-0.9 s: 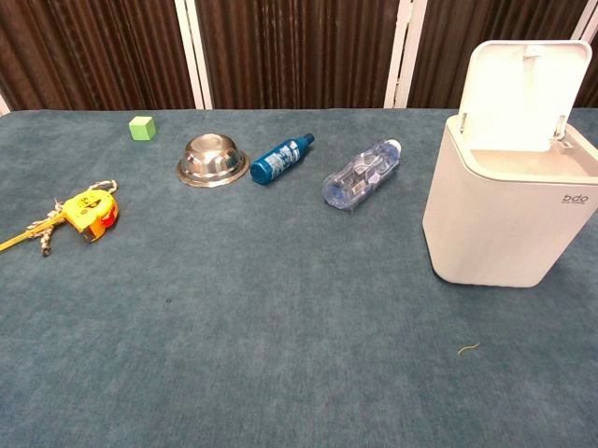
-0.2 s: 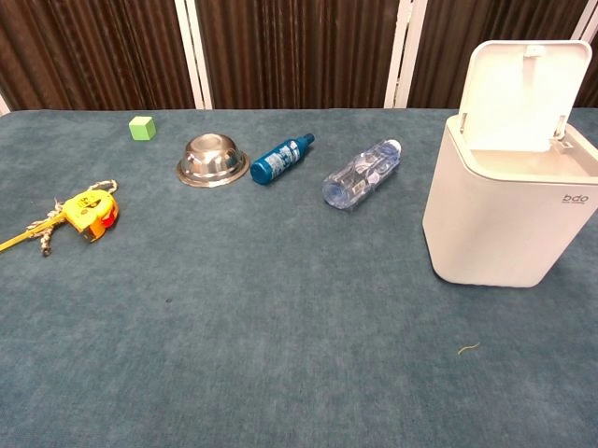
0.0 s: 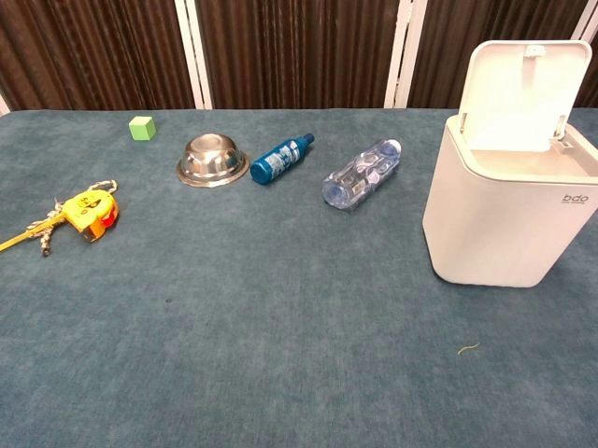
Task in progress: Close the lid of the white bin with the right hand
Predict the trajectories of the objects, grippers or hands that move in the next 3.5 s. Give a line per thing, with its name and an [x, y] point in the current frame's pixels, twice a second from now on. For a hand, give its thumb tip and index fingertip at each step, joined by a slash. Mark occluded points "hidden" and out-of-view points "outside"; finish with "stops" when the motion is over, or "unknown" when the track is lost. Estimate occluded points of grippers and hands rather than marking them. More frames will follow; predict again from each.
white bin with hinged lid: [512, 183] [512, 183] [511, 183] [504, 183] [495, 185] stops
right robot hand: outside [584, 45]/[541, 6] [563, 67]/[528, 35] [576, 114]/[529, 97] [596, 152]/[549, 139] [596, 165]/[572, 150] [596, 155]/[573, 137] outside

